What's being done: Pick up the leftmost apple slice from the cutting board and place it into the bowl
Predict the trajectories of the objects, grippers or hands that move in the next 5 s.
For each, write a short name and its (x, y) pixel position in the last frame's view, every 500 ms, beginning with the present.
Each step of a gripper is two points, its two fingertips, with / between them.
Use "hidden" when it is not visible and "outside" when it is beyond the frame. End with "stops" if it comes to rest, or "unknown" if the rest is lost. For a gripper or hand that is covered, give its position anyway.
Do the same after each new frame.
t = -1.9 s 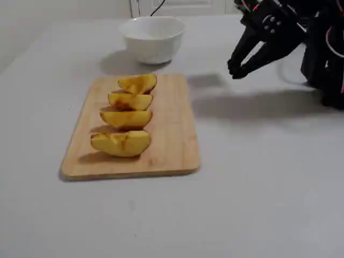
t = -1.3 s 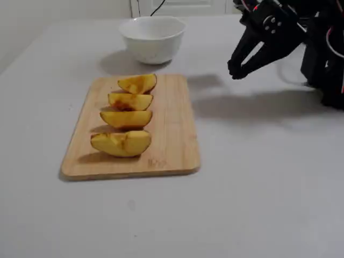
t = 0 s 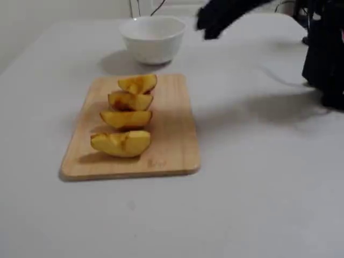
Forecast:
apple slice: (121, 144) (121, 144) (121, 144) (118, 144) (121, 120) (133, 60) (145, 16) (150, 37) (152, 41) stops
black robot gripper: (198, 28)/(206, 38) (160, 86)/(171, 85) (122, 143)/(136, 132) (113, 159)/(127, 146) (117, 135)/(130, 126) (129, 67)/(141, 67) (138, 12)/(150, 20) (143, 15)/(150, 20) outside outside outside

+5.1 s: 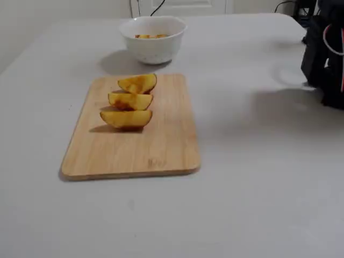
black robot gripper: outside outside (210, 33)/(213, 39) (209, 56)/(211, 62) (208, 55)/(209, 61) (211, 60)/(214, 66) stops

